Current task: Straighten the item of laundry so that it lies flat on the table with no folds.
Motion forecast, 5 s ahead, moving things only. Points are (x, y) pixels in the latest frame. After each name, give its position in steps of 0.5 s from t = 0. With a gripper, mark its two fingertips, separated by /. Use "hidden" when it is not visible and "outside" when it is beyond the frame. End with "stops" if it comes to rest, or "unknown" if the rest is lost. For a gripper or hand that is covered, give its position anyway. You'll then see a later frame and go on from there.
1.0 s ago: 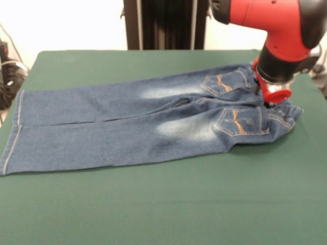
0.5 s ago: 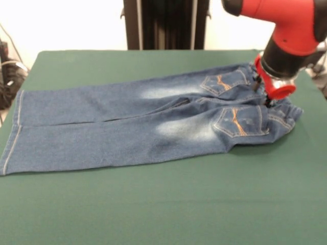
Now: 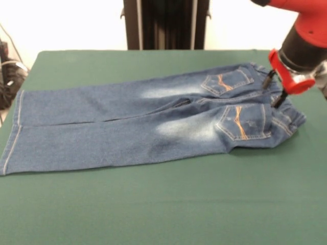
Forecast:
robot gripper: (264, 88)/(275, 108) (279, 92)/(293, 113) (294, 98)/(311, 118) (292, 97)/(308, 116) (293, 88)/(309, 107) (288, 78)/(304, 96) (281, 84)/(298, 101) (264, 109)/(278, 130) (256, 108)/(270, 132) (258, 110)/(270, 134) (258, 114)/(270, 137)

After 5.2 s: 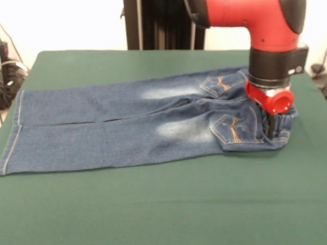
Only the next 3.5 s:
blue jeans: (149, 122) (152, 123) (169, 125) (202, 125) (212, 125) stops
robot gripper: (258, 115)/(270, 138) (266, 115)/(282, 138) (300, 115)/(318, 135) (326, 102)/(326, 120) (306, 78)/(314, 95) (261, 43)/(280, 61) (224, 31)/(244, 51) (202, 37)/(222, 57)

